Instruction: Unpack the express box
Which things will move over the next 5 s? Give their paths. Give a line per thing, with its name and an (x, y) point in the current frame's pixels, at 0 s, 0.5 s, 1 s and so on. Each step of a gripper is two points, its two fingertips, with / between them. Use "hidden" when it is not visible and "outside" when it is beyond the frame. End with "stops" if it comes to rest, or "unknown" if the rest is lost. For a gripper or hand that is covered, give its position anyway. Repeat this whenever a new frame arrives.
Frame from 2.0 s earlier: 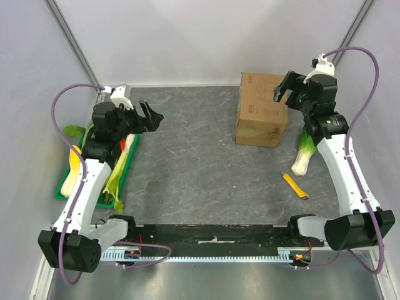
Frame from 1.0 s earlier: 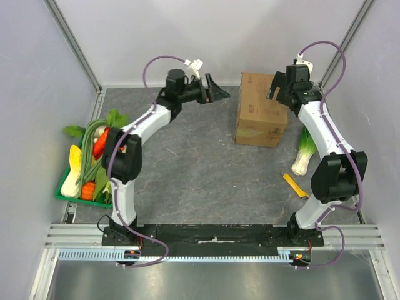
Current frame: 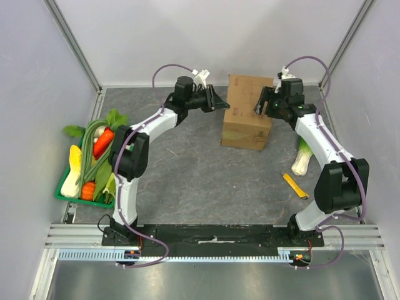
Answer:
brown cardboard box: (248, 112) (224, 116) (222, 116) (211, 117) (210, 122) (210, 122) (207, 126) (202, 133) stops
robot's left gripper: (229, 108)/(231, 107) (201, 117)/(204, 117) (204, 111)/(207, 111) (225, 107)/(228, 108) (224, 108)/(236, 113) (176, 94)/(189, 93) (183, 115)/(190, 113) (175, 137)/(184, 135) (159, 117)/(175, 117) (155, 120)/(172, 121) (155, 123)/(172, 124)
robot's right gripper: (253, 110)/(269, 113) (225, 115)/(240, 116) (229, 114)/(242, 117) (229, 130)/(237, 135) (246, 128)/(262, 135) (235, 118)/(252, 124) (223, 112)/(235, 116) (218, 116)/(233, 120) (267, 129)/(287, 136) (277, 174)/(298, 182) (281, 172)/(300, 181)

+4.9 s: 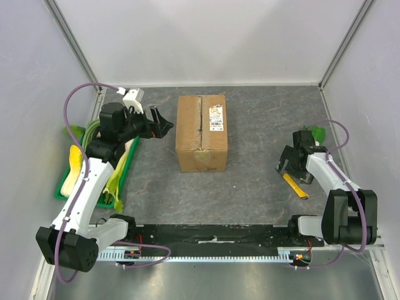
yellow utility knife: (295, 186) (286, 192) (283, 195) (281, 197) (271, 194) (267, 192) (264, 189) (251, 147) (225, 104) (200, 109) (198, 112)
robot's left gripper: (155, 122)/(172, 124) (155, 123)/(172, 124) (156, 123)/(173, 125) (156, 124)/(173, 125) (156, 124)/(173, 125) (156, 124)/(173, 125) (152, 122)/(170, 123) (163, 122)/(177, 125) (178, 115)/(186, 120) (202, 116)/(203, 122) (203, 120)/(202, 122)
robot's right gripper: (280, 173)/(300, 181) (272, 177)/(288, 189) (268, 184)/(286, 193) (268, 188)/(281, 192) (269, 185)/(275, 187) (263, 179)/(278, 183) (263, 186)/(267, 187) (256, 158)/(256, 158) (224, 96)/(224, 96) (199, 105)/(199, 105) (196, 108)/(196, 108)

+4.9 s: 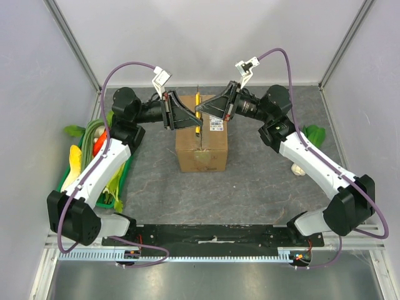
yellow utility knife: (198, 112) (193, 105) (177, 99) (175, 99) (174, 98) (183, 93) (188, 95) (184, 109) (182, 118) (182, 116) (179, 99)
robot's left gripper: (203, 120)/(202, 122) (196, 104)/(198, 104) (183, 105)/(186, 103) (181, 106)/(184, 104) (180, 105)/(183, 103) (171, 104)/(182, 99) (171, 99)/(179, 109) (174, 102)/(177, 114) (172, 105)/(174, 113) (172, 105)/(172, 105) (168, 88)/(168, 88)
robot's right gripper: (196, 108)/(196, 108) (200, 107)/(212, 102) (182, 128)/(193, 120) (179, 122)/(192, 115) (181, 116)/(181, 116) (184, 114)/(184, 114) (194, 115)/(194, 115) (191, 133)/(191, 133) (192, 138)/(192, 138) (193, 141)/(194, 127) (185, 119)/(190, 104)

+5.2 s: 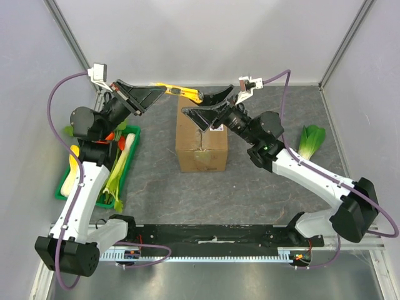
yellow utility knife: (178, 91) (179, 91) (178, 91) (178, 91) (181, 90) (192, 92) (213, 100) (211, 102) hidden hidden hidden
robot's left gripper: (165, 86)/(165, 86) (166, 88)/(166, 88) (166, 89)/(166, 89) (165, 89)/(165, 89) (164, 89)/(164, 89) (164, 100)/(170, 99) (172, 127)/(182, 120) (184, 133)/(189, 128) (183, 133)/(190, 126) (178, 117)/(187, 110) (178, 113)/(186, 107)
robot's right gripper: (183, 108)/(190, 97) (175, 96)/(180, 87) (172, 96)/(173, 93) (171, 95)/(172, 93) (170, 93)/(170, 93) (193, 87)/(194, 87) (218, 99)/(218, 99) (207, 103)/(208, 102) (204, 101)/(205, 101) stops

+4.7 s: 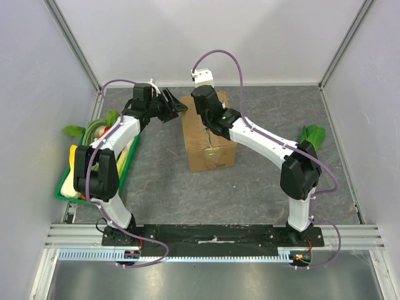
robot's right gripper: (203, 98)/(204, 98) (204, 98)/(204, 98) (204, 98)/(204, 98) (206, 95)/(207, 95) (205, 97)/(205, 97) (206, 98)/(206, 98) (206, 98)/(206, 98) (207, 103)/(207, 103) (207, 106)/(208, 106) (209, 113)/(209, 113) (210, 125)/(211, 125)

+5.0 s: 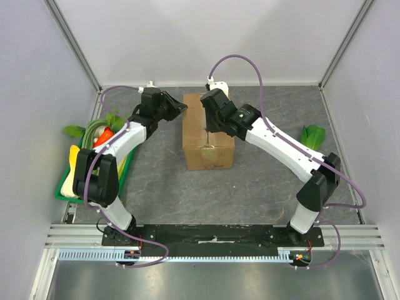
brown cardboard box: (209, 131) (209, 131) (208, 132) (206, 132) (206, 130) (209, 126) (211, 122) (215, 122) (219, 124) (219, 124) (215, 122)
yellow utility knife: hidden (217, 129) (215, 131) (213, 132) (211, 131) hidden hidden hidden (231, 126) hidden hidden
robot's left gripper: (183, 108)/(185, 106) (184, 109)/(186, 107) (183, 108)/(185, 106) (176, 119)/(186, 110) (183, 142)/(190, 136) (191, 135)/(197, 130) (191, 133)/(196, 128) (192, 131)/(196, 127) (191, 132)/(199, 125) (183, 126)/(193, 121) (180, 124)/(189, 120)
robot's right gripper: (210, 125)/(211, 125) (214, 130)/(215, 130) (211, 136)/(212, 136) (213, 137)/(214, 137) (210, 129)/(210, 129) (214, 119)/(214, 119) (216, 123)/(217, 123) (219, 128)/(220, 128) (230, 126)/(231, 126) (252, 132)/(253, 132) (234, 141)/(234, 141)

